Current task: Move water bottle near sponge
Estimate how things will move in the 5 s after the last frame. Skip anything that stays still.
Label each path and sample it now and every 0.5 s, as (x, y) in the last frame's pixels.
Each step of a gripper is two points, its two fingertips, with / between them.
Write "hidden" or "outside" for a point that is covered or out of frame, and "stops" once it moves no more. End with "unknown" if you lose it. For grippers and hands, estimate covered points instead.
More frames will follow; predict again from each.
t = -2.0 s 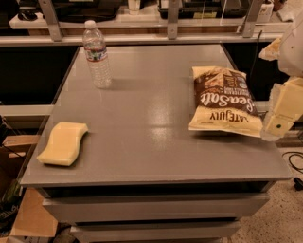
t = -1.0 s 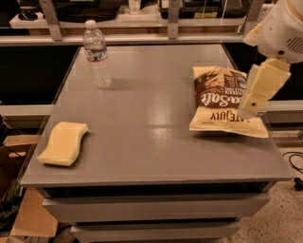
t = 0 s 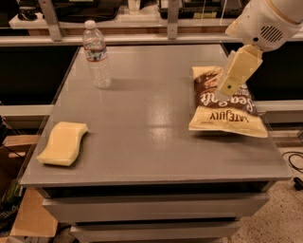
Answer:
robot gripper with yellow fingers: (220, 97)/(227, 32) (196, 92)/(207, 34) (172, 87)/(186, 37) (152, 86)/(171, 42) (147, 86)/(168, 43) (131, 84)/(153, 42) (117, 83)/(141, 43) (104, 81)/(129, 44) (95, 77)/(118, 42) (88, 71)/(107, 42) (86, 61)/(95, 46)

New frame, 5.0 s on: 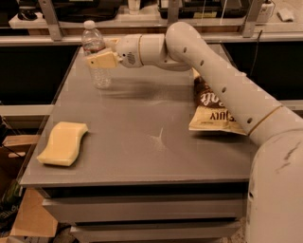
clear plastic water bottle: (96, 56) (94, 56) (90, 54) (87, 62) (85, 70) (84, 75) (84, 83) (87, 87) (91, 89) (93, 90) (96, 89)
robot gripper with yellow fingers: (86, 61)/(95, 46) (85, 58)/(93, 45) (81, 57)/(89, 42) (79, 66)/(86, 48) (79, 75)/(84, 56) (78, 81)/(83, 61) (79, 89)/(84, 67) (82, 94)/(87, 71) (87, 97)/(91, 74) (89, 97)/(93, 74) (91, 96)/(96, 74)

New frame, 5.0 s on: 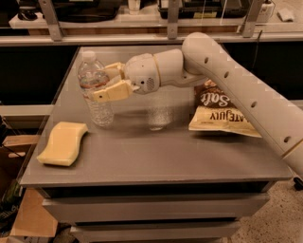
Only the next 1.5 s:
robot gripper with yellow fingers: (91, 96)/(96, 74) (99, 104)/(97, 67) (109, 111)/(101, 61) (111, 111)/(104, 59)

